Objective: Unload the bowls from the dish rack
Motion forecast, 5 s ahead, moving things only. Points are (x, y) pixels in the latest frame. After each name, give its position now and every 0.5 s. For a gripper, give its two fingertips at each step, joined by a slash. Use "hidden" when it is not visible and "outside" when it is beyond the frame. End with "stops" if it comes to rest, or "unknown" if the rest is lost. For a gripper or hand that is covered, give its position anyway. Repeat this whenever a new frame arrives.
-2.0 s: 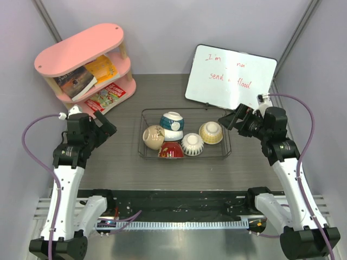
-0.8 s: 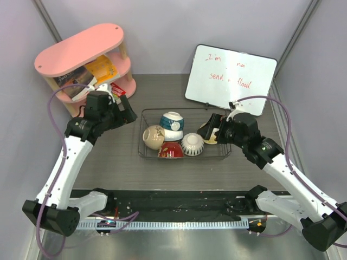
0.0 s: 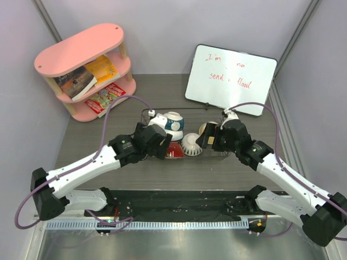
robot's left gripper: (145, 141)/(163, 148) (148, 144)/(165, 157) (152, 145)/(168, 160) (154, 142)/(168, 158) (159, 140)/(170, 157) (165, 145)/(172, 156) (165, 150)/(167, 152) (166, 150)/(166, 150) (164, 144)/(167, 148) (160, 144)/(172, 157) (164, 143)/(173, 157)
robot's right gripper: (197, 141)/(213, 143) (195, 146)/(211, 148) (194, 147)/(210, 149) stops

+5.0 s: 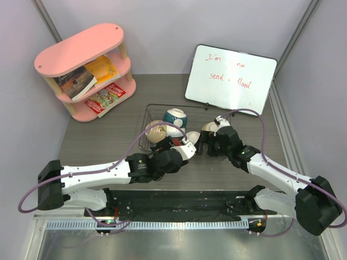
red bowl: (172, 145) (172, 145) (172, 145) (171, 142) (172, 141) (173, 141) (175, 141) (176, 141) stops
beige floral bowl: (156, 132) (156, 132) (156, 132) (157, 128) (158, 127) (158, 127) (158, 127) (158, 127) (158, 127) (158, 126) (159, 124)
robot's left gripper: (163, 143)/(173, 157) (164, 140)/(173, 154) (164, 139)/(172, 152) (167, 142)/(171, 148) (163, 141)/(166, 145) (165, 140)/(170, 146) (166, 143)/(166, 143) (168, 143)/(169, 144) (168, 141)/(174, 146) (169, 141)/(173, 145) (169, 139)/(171, 141)
robot's right gripper: (192, 148)/(208, 149) (192, 149)/(207, 149) (191, 150)/(206, 149) (190, 149)/(205, 149) (189, 149)/(203, 148) stops

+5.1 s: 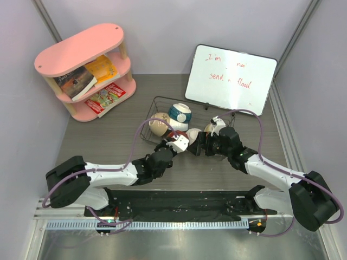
red bowl: (177, 140) (176, 141) (176, 141) (176, 141) (176, 140) (176, 140) (177, 139) (178, 137) (179, 137) (181, 141) (184, 146)
beige floral bowl: (159, 124) (159, 124) (159, 124) (159, 124) (159, 124) (159, 124) (159, 124) (159, 124) (158, 126) (153, 134) (151, 137)
teal bowl: (179, 113) (179, 113) (179, 113) (179, 113) (179, 113) (179, 113) (179, 113) (179, 113) (178, 115) (172, 120) (170, 123)
yellow bowl: (216, 134) (216, 134) (216, 134) (216, 134) (216, 134) (216, 134) (216, 134) (216, 134) (215, 134) (210, 133) (208, 132)
wire dish rack: (189, 127) (189, 127) (189, 127) (189, 127) (189, 127) (189, 127) (189, 127) (189, 127) (188, 129) (183, 133) (182, 135)
robot's left gripper: (168, 139)/(171, 141) (175, 140)/(175, 140) (168, 138)/(176, 146) (161, 138)/(169, 147) (157, 133)/(165, 142) (160, 133)/(168, 141) (164, 134)/(171, 139) (166, 134)/(167, 134) (169, 136)/(170, 137) (170, 135)/(172, 136) (177, 137)/(181, 140)
robot's right gripper: (187, 150)/(201, 148) (187, 149)/(200, 148) (187, 149)/(200, 149) (186, 150)/(199, 149) (186, 150)/(199, 150) (186, 150)/(198, 149) (185, 150)/(197, 149) (184, 150)/(196, 150) (183, 150)/(195, 150) (184, 155)/(196, 154) (184, 155)/(196, 154)

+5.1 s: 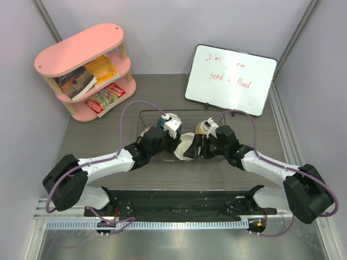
red bowl: (185, 146) (185, 147) (184, 147) (177, 140) (147, 128) (118, 124) (116, 131) (120, 136) (118, 137) stops
robot's left gripper: (177, 137)/(181, 140) (180, 140)/(181, 141) (178, 139)/(178, 139) (171, 134)/(172, 135) (132, 121)/(133, 121) (96, 127)/(96, 127) (105, 135)/(106, 135) (108, 139)/(109, 139) (102, 138)/(109, 135) (136, 120)/(145, 120) (154, 133)/(165, 138)
robot's right gripper: (184, 155)/(196, 154) (184, 155)/(195, 154) (185, 156)/(197, 155) (191, 146)/(205, 146) (198, 146)/(214, 147) (200, 147)/(215, 149) (200, 148)/(215, 149) (200, 148)/(216, 149) (200, 148)/(215, 149) (198, 148)/(213, 149) (197, 148)/(212, 149)

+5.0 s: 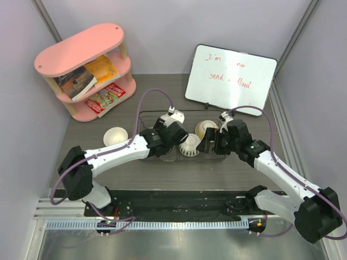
beige floral bowl: hidden (151, 139) (151, 139) (151, 138) (151, 138) (151, 137) (152, 138) (153, 131) (153, 129) hidden (115, 128)
teal bowl: (169, 123) (169, 123) (169, 123) (169, 123) (170, 123) (176, 126) (191, 132) stops
white striped bowl: (190, 145) (190, 145) (190, 145) (190, 145) (190, 145) (192, 148) (197, 155) stops
robot's left gripper: (155, 133)/(166, 138) (153, 136)/(164, 142) (150, 137)/(161, 142) (148, 136)/(157, 142) (146, 134)/(154, 138) (145, 133)/(147, 134) (146, 133)/(147, 134) (147, 126)/(149, 127) (145, 124)/(146, 125) (127, 122)/(129, 123) (101, 128)/(102, 128)
robot's right gripper: (197, 148)/(212, 149) (197, 148)/(211, 149) (197, 148)/(211, 149) (197, 148)/(211, 149) (197, 148)/(211, 149) (197, 149)/(211, 149) (197, 155)/(211, 156) stops

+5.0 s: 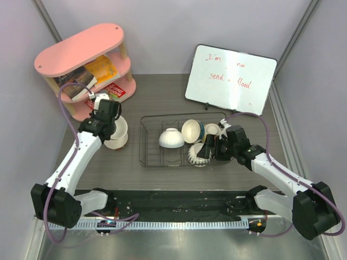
beige floral bowl: (115, 128) (116, 131) (117, 135) stops
teal bowl: (193, 131) (193, 131) (193, 132) (194, 132) (194, 132) (194, 132) (194, 132) (194, 132) (192, 127) (174, 118) (137, 122)
robot's left gripper: (101, 128)/(102, 128) (105, 140)/(106, 140) (105, 140)/(107, 140) (100, 139)/(108, 136) (93, 119)/(103, 116) (99, 138)/(107, 136) (99, 138)/(107, 136) (99, 138)/(107, 136) (99, 138)/(107, 136) (94, 137)/(105, 134) (76, 139)/(88, 133)
robot's right gripper: (198, 155)/(212, 156) (198, 156)/(212, 157) (198, 156)/(212, 157) (198, 157)/(212, 158) (201, 151)/(216, 152) (202, 129)/(218, 131) (198, 127)/(213, 128) (204, 130)/(206, 129) (205, 130)/(206, 130) (184, 113)/(184, 113) (143, 120)/(143, 120)

